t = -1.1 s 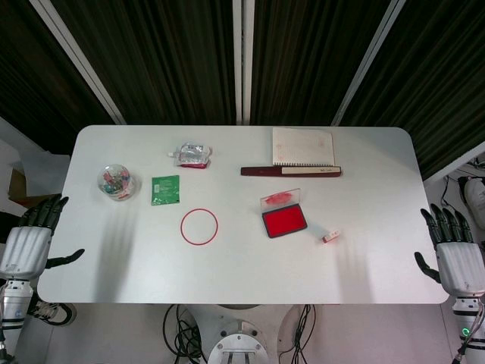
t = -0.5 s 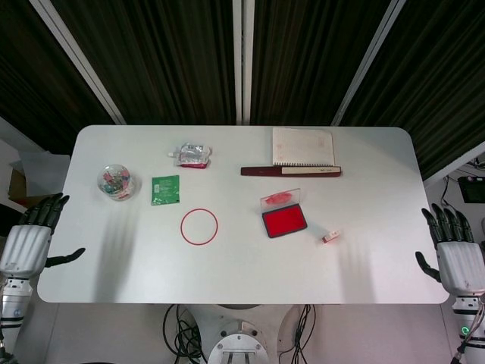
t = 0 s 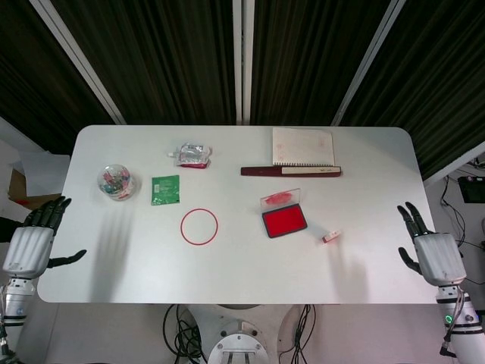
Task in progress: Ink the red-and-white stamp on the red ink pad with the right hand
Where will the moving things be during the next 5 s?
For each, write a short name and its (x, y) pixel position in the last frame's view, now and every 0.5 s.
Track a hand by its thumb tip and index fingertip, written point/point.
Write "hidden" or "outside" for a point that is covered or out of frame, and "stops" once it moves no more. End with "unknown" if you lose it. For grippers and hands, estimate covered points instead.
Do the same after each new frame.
red-and-white stamp: (331, 237) (331, 237) (331, 237) (331, 237) (331, 237) (331, 236) (331, 236) (330, 234) (324, 227) (305, 220) (293, 219)
left robot hand: (86, 251)/(70, 199) (83, 254)/(70, 203) (80, 255)/(67, 204) (77, 256)/(67, 204) (75, 257)/(69, 205) (75, 258)/(69, 205) (75, 257)/(68, 205) (73, 257)/(67, 205) stops
right robot hand: (400, 248)/(399, 206) (360, 244)/(345, 208) (340, 242)/(323, 211) (336, 241)/(321, 218) (333, 240)/(323, 223) (332, 239)/(324, 225) (331, 239)/(325, 228) (330, 237)/(326, 228) (323, 232)/(319, 222) (303, 225)/(298, 215) (291, 223)/(286, 213)

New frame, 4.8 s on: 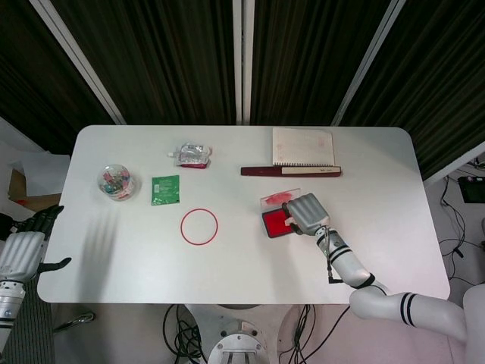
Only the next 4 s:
red-and-white stamp: (293, 219) (293, 218) (293, 216) (304, 219) (319, 226) (325, 234) stops
right robot hand: (291, 224)/(286, 213) (292, 223)/(286, 212) (291, 222)/(286, 211) (302, 225)/(297, 214) (318, 232)/(313, 221) (324, 238)/(320, 228) (322, 239)/(317, 228) (328, 239)/(317, 220) (352, 238)/(335, 196)

